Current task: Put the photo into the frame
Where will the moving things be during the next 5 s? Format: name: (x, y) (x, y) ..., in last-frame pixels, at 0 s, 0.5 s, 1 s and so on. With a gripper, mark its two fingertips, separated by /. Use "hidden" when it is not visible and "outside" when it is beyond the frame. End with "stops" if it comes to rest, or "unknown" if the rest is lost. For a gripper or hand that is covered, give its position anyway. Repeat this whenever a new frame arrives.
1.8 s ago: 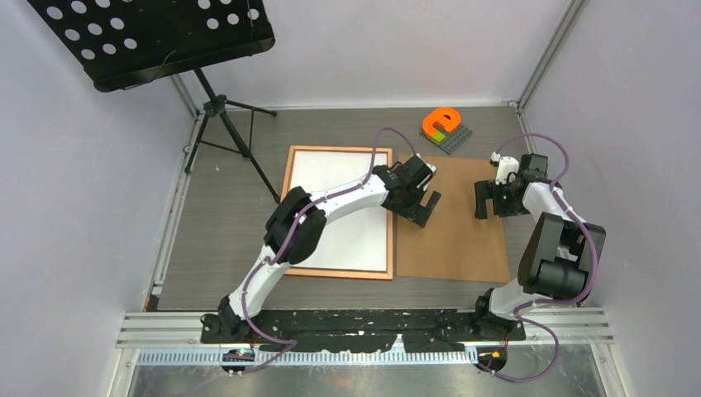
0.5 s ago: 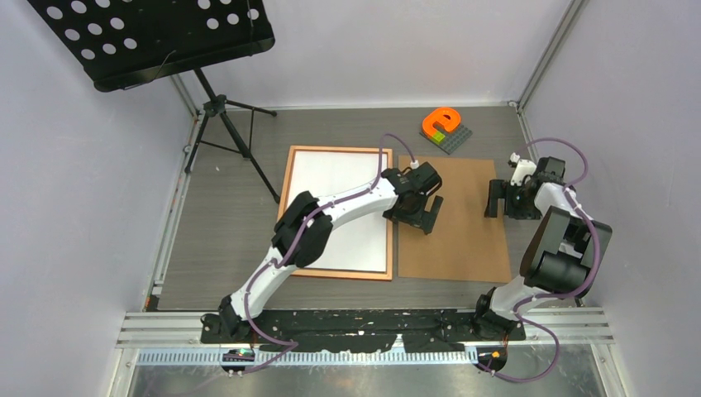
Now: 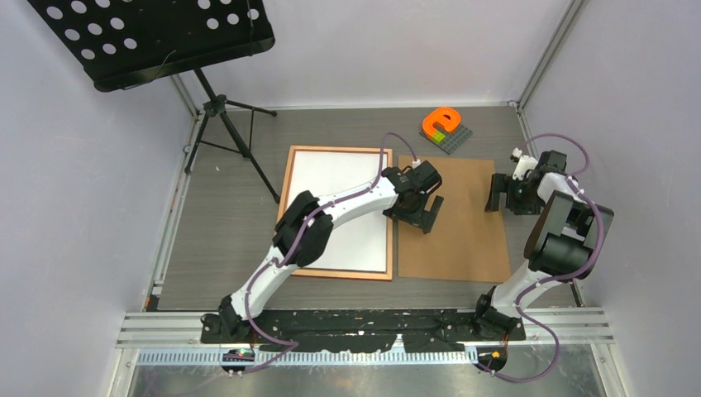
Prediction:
robot's right gripper: (487, 210)/(514, 212) (483, 209)/(508, 213) (484, 210)/(508, 214) (485, 211)/(509, 215) (484, 211)/(507, 216) (486, 210)/(509, 215) (486, 211)/(508, 215) (487, 203)/(508, 203) (486, 199)/(506, 193) (482, 200)/(500, 188) (474, 199)/(490, 183)

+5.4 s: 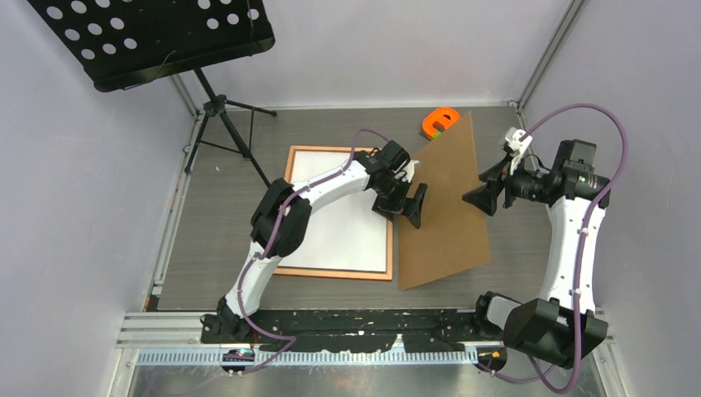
brown backing board: (440, 206) (428, 204) (418, 203) (412, 203) (407, 203) (397, 203) (390, 203) (385, 204) (384, 205) (383, 210) (380, 210)
robot's left gripper: (395, 221)/(421, 226) (393, 203)/(419, 205) (379, 167)/(406, 166) (382, 160)/(407, 149) (389, 155)/(411, 141) (392, 165)/(415, 152) (385, 169)/(408, 159) (380, 173)/(393, 169) (377, 176)/(382, 175) (375, 179)/(375, 179) (360, 179)/(360, 179)
robot's right gripper: (462, 198)/(476, 178) (434, 207)/(445, 191) (419, 200)/(431, 184) (409, 195)/(421, 180) (400, 196)/(409, 181) (396, 197)/(403, 181) (398, 199)/(406, 184) (414, 200)/(427, 184) (421, 199)/(435, 187) (422, 204)/(436, 194) (425, 203)/(439, 194)

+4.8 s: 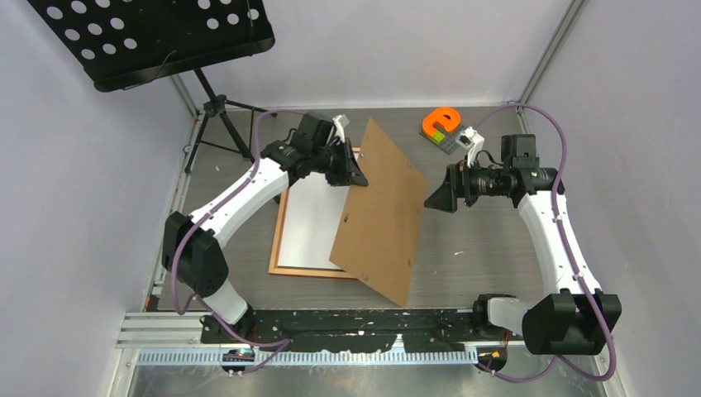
brown backing board: (381, 214) (379, 205) (358, 201) (337, 196) (326, 193) (324, 192) (323, 191) (323, 191) (325, 191) (329, 188) (356, 188)
wooden picture frame: (335, 209) (335, 209) (335, 209) (335, 209) (335, 209) (335, 209) (335, 209) (336, 209) (339, 211) (349, 215) (362, 214)
white photo sheet: (335, 209) (335, 209) (335, 209) (335, 209) (335, 209) (335, 209) (335, 209) (336, 209) (339, 211) (349, 215) (362, 214)
robot's left gripper: (366, 182)/(367, 181) (355, 174)/(355, 174) (325, 164)/(325, 164) (302, 169)/(302, 169) (299, 168)/(299, 168) (293, 166)/(293, 166) (293, 166)/(293, 165) (293, 166)/(293, 166) (293, 169)/(293, 169) (297, 167)/(298, 167) (329, 165)/(329, 165)
robot's right gripper: (425, 203)/(439, 194) (425, 203)/(439, 193) (426, 192)/(441, 182) (417, 184)/(433, 175) (398, 184)/(417, 177) (389, 199)/(407, 194) (385, 203)/(399, 200) (386, 203)/(394, 201) (392, 200)/(397, 199) (401, 197)/(405, 197) (416, 200)/(420, 200)

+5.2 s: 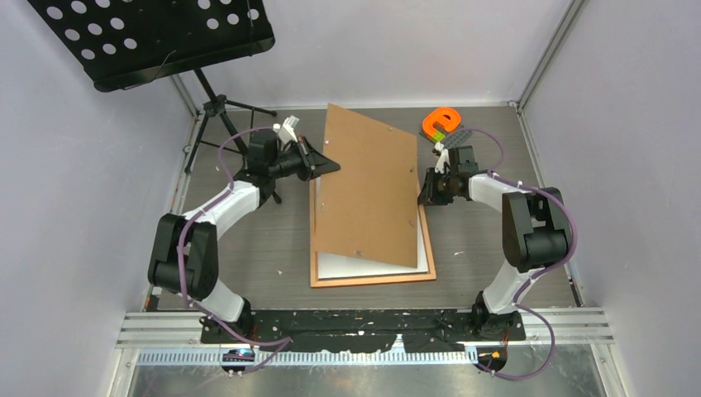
brown backing board: (370, 189) (377, 185) (378, 189) (376, 196) stops
robot's left gripper: (338, 165)/(339, 165) (347, 163)/(348, 163) (345, 170)/(345, 169) (341, 176)/(341, 175) (341, 176)/(341, 175) (341, 175)/(342, 174) (343, 176)/(343, 176) (343, 179)/(343, 178) stops
robot's right gripper: (419, 202)/(423, 202) (422, 201)/(428, 201) (428, 191)/(441, 194) (440, 188)/(453, 192) (439, 188)/(451, 192) stops

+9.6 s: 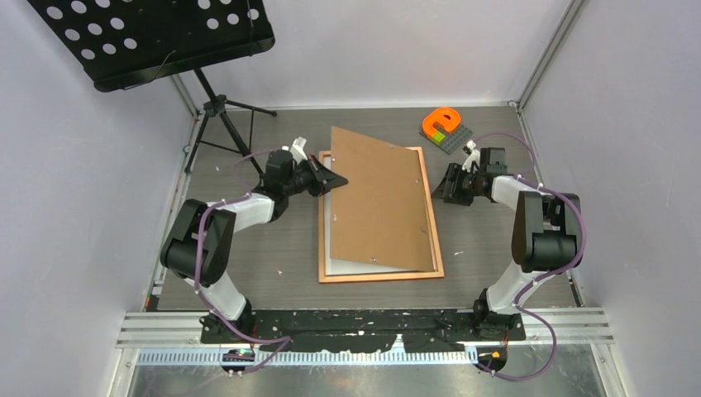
brown backing board: (379, 200) (379, 201) (380, 201) (380, 203) (381, 205) (379, 208) (377, 211) (377, 212) (377, 212) (377, 212) (375, 219)
robot's left gripper: (347, 180)/(347, 180) (347, 181)/(347, 181) (348, 181)/(348, 181) (347, 185)/(347, 185) (346, 188)/(347, 188) (336, 206)/(350, 193) (329, 207)/(350, 193) (322, 205)/(347, 195) (310, 193)/(338, 193) (311, 195)/(336, 200) (317, 208)/(330, 211)
robot's right gripper: (433, 196)/(444, 200) (432, 196)/(443, 200) (432, 197)/(443, 201) (432, 197)/(443, 201) (432, 197)/(443, 201) (432, 197)/(443, 201) (432, 197)/(443, 201) (431, 197)/(443, 201) (431, 195)/(443, 199) (419, 199)/(434, 198) (420, 202)/(435, 200)

